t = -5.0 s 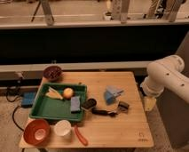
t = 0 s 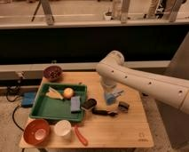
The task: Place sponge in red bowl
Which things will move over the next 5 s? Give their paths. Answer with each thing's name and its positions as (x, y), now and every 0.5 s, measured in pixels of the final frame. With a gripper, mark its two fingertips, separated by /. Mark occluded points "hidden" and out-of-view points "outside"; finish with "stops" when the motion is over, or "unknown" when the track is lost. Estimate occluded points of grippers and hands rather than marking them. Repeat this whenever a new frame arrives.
robot's right gripper: (108, 97)/(103, 90) (106, 94)/(103, 90) (105, 95)/(101, 89) (105, 95)/(100, 88) (103, 94)/(98, 88) (102, 93)/(97, 87) (101, 95)/(94, 85) (100, 95)/(91, 84) (96, 96)/(86, 84) (96, 98)/(83, 84) (91, 100)/(78, 86)

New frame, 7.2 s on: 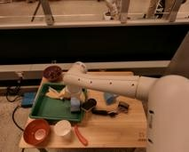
robot's right gripper: (80, 103)/(60, 99) (76, 101)/(55, 103) (68, 97)/(51, 109) (66, 95)/(52, 110) (69, 94)/(55, 108) (72, 95)/(60, 109) (77, 97)/(66, 110) (76, 99)/(68, 107) (73, 102)/(72, 103) stops

